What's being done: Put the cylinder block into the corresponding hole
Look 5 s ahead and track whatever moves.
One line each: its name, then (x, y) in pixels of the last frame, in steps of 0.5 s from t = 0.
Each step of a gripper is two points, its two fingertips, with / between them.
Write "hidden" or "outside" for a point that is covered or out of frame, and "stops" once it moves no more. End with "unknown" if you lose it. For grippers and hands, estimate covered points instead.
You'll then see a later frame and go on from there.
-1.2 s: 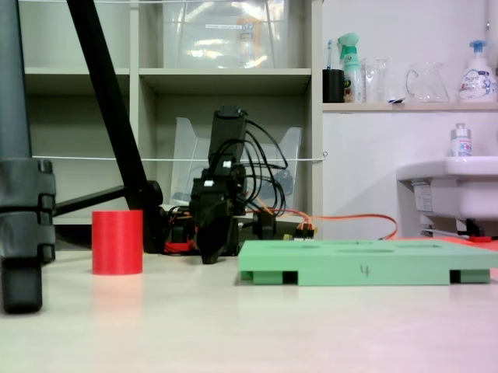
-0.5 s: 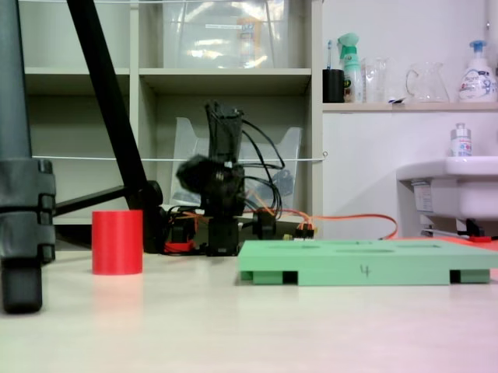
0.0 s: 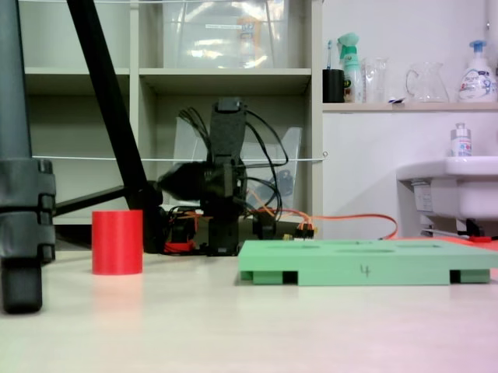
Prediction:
red cylinder block: (117, 242) (117, 242) (116, 242) (112, 242) (116, 237) (195, 213) (293, 184) (332, 197) (358, 219) (367, 235) (366, 242)
black robot gripper: (159, 184)/(157, 183) (141, 220)/(142, 216) (133, 224)/(131, 221) (120, 236)/(116, 231) (123, 234)/(116, 230) (213, 211)/(186, 208) (323, 184)/(271, 182) (366, 197)/(308, 195) (392, 219)/(332, 218) (385, 201)/(344, 200) (327, 199)/(311, 198)

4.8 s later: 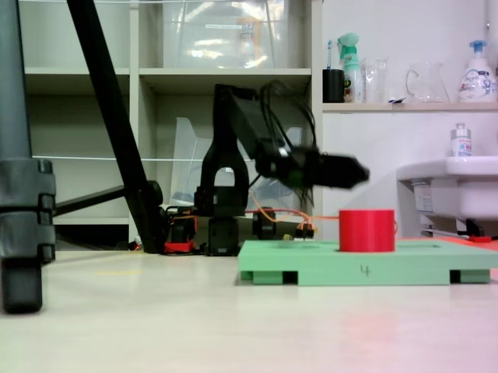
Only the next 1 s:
black robot gripper: (367, 174)/(347, 173) (266, 237)/(256, 236) (222, 262)/(217, 262)

